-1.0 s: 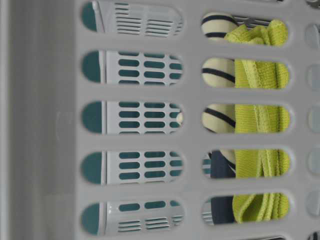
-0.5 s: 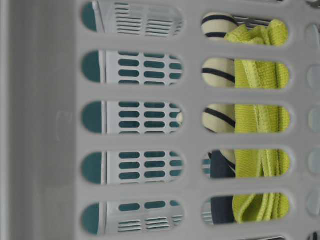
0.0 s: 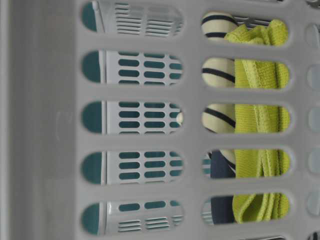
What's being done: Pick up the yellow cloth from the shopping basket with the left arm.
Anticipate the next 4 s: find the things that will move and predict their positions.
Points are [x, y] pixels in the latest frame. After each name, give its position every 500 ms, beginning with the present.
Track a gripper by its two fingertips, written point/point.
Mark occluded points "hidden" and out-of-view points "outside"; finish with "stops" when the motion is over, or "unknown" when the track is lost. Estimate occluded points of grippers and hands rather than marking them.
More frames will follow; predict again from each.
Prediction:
yellow cloth: [262, 125] [262, 125] [258, 134] [254, 142] [218, 148] [87, 143] hidden hidden [93, 148]
robot gripper: outside [113, 140]/[107, 129] [170, 143]/[164, 138] [227, 145]/[220, 147] [238, 147]/[231, 153] [98, 143]/[93, 148] outside outside outside

